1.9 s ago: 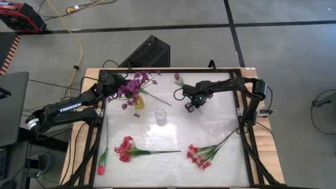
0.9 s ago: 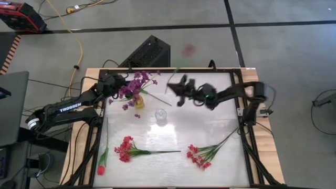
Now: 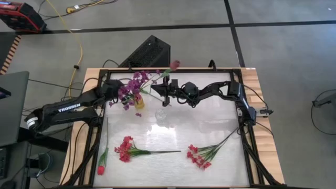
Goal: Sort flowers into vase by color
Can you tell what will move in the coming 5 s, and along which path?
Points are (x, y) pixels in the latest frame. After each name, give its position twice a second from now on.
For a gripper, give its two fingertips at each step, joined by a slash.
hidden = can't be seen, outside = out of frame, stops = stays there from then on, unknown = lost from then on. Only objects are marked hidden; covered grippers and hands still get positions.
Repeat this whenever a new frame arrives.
purple tulip: (160, 76) (159, 83) (158, 81) (158, 82) (158, 83) (158, 84) (159, 84) (158, 85) (157, 86) (160, 80) (160, 83)
purple flower bunch: (135, 91) (137, 94) (136, 92) (136, 93) (137, 94) (137, 93) (138, 92) (139, 91) (141, 90) (143, 89) (147, 87)
robot's left gripper: (125, 89)/(125, 89) (130, 98)/(130, 98) (119, 83)/(120, 83) (118, 81)/(122, 87) (126, 91)/(129, 97) (133, 93)/(135, 99) (135, 96)/(136, 102) (139, 96)/(140, 103) (141, 96)/(143, 102) (142, 96)/(143, 100) (145, 93)/(145, 97)

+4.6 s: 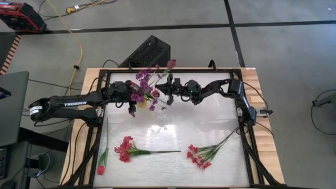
purple tulip: (161, 77) (160, 85) (160, 86) (156, 86) (155, 85) (159, 94) (159, 100) (158, 98) (160, 94) (155, 91) (151, 89)
purple flower bunch: (144, 89) (148, 87) (145, 88) (144, 87) (140, 83) (137, 82) (137, 84) stops
robot's right gripper: (155, 87)/(155, 87) (151, 90)/(151, 90) (150, 90)/(150, 90) (148, 90)/(148, 90) (146, 92)/(146, 92) (145, 95)/(144, 91) (151, 99)/(148, 92) (148, 102)/(146, 94) (145, 96)/(145, 93) (143, 92)/(143, 92) (141, 95)/(141, 94)

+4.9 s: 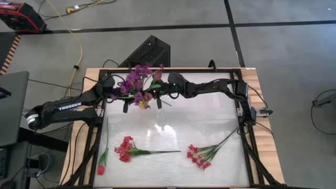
purple tulip: (151, 89) (150, 90) (151, 90) (157, 84) (169, 77) (177, 75) stops
yellow glass vase: (142, 102) (142, 101) (142, 98) (150, 92) (163, 88) (168, 89) stops
purple flower bunch: (137, 86) (138, 85) (140, 84) (145, 79) (158, 73) (165, 72) stops
robot's left gripper: (143, 94)/(143, 98) (143, 94)/(143, 97) (142, 90)/(142, 93) (146, 86)/(147, 89) (163, 80)/(164, 83) (169, 82)/(169, 84) (168, 80)/(169, 85) (163, 80)/(164, 87) (148, 81)/(149, 88) (151, 101)/(149, 108) (153, 102)/(153, 108)
robot's right gripper: (141, 95)/(141, 94) (143, 95)/(143, 89) (155, 92)/(155, 84) (170, 100)/(170, 94) (180, 97)/(182, 90) (182, 99)/(184, 92) (182, 99)/(184, 92) (182, 98)/(184, 91) (183, 101)/(185, 95) (201, 132)/(200, 124) (218, 148)/(214, 139)

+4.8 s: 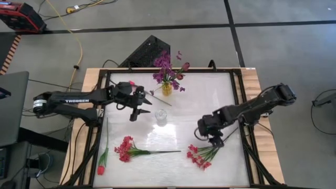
red flower bunch: (208, 151) (208, 151) (208, 150) (193, 137) (192, 122) (173, 114) (164, 108) (163, 100) (166, 91) stops
robot's right gripper: (209, 142)/(206, 133) (224, 148)/(219, 140) (223, 145)/(221, 143) (201, 136)/(201, 136) (178, 119)/(178, 118) (162, 115)/(162, 115) (158, 114)/(158, 113) (159, 110)/(159, 109) (162, 109)/(163, 103) (172, 116)/(173, 106) (185, 128)/(185, 117)

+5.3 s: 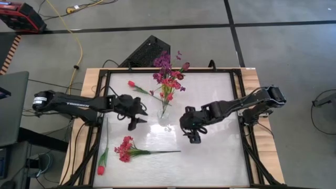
red flower bunch: (140, 151) (141, 152) (142, 153) (143, 154) (138, 140) (133, 125) (131, 118) (131, 114) (130, 109) (136, 105) (141, 102)
robot's left gripper: (148, 116)/(147, 122) (146, 123)/(145, 130) (147, 132)/(145, 139) (145, 134)/(144, 141) (147, 125)/(147, 132) (149, 127)/(148, 134) (148, 121)/(147, 129) (148, 115)/(148, 122) (148, 115)/(148, 116) (153, 111)/(153, 111) (154, 106)/(154, 106)
robot's right gripper: (184, 135)/(183, 124) (174, 153)/(171, 142) (170, 157)/(170, 147) (173, 158)/(173, 157) (172, 154)/(172, 153) (162, 135)/(162, 135) (158, 130)/(158, 129) (158, 127)/(158, 127) (159, 129)/(159, 126) (171, 128)/(172, 119) (174, 132)/(174, 123)

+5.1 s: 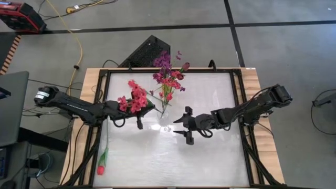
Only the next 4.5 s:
red flower bunch: (142, 101) (147, 102) (151, 102) (155, 100) (158, 101) (157, 101) (155, 100) stops
robot's left gripper: (155, 107)/(155, 107) (156, 105)/(156, 105) (161, 108)/(161, 108) (162, 108)/(162, 108) (164, 112)/(164, 112) (157, 106)/(158, 113) (125, 113)/(128, 120) (113, 130)/(112, 138) (113, 143)/(107, 148) (109, 140)/(103, 143)
robot's right gripper: (174, 132)/(174, 123) (174, 132)/(174, 122) (174, 132)/(174, 123) (175, 132)/(175, 123) (176, 133)/(176, 124) (177, 134)/(176, 125) (177, 135)/(177, 126) (178, 138)/(177, 129) (181, 142)/(179, 133) (180, 142)/(180, 133)

